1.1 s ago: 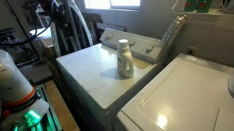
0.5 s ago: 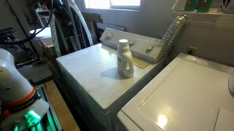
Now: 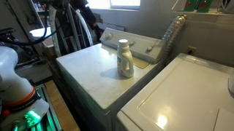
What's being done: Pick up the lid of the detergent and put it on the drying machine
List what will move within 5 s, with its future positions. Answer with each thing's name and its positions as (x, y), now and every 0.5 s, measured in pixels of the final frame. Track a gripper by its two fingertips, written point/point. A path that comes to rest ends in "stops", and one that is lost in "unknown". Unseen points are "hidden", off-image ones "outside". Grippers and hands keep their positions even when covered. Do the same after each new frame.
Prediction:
white detergent lid: (123, 44) (123, 44) (123, 44) (123, 44) (123, 44) (123, 44) (124, 42) (124, 39) (122, 33) (109, 30) (104, 43)
gripper: (99, 31)/(95, 30) (107, 33)/(103, 32) (115, 43)/(112, 38) (124, 45)/(120, 38) (127, 47)/(122, 41) (126, 47)/(123, 43) (127, 45)/(124, 41) (128, 41)/(125, 38) (128, 34)/(124, 31) (112, 30)/(109, 27) (108, 44)/(104, 41)

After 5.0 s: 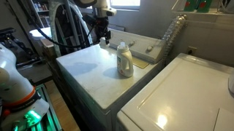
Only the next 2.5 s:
white detergent lid: (104, 43) (104, 55) (104, 60) (105, 62) stops
gripper: (108, 44)/(104, 41) (108, 56)/(104, 53) (108, 61)/(104, 58) (107, 63)/(104, 59) (109, 60)/(105, 54) (114, 40)/(111, 35)

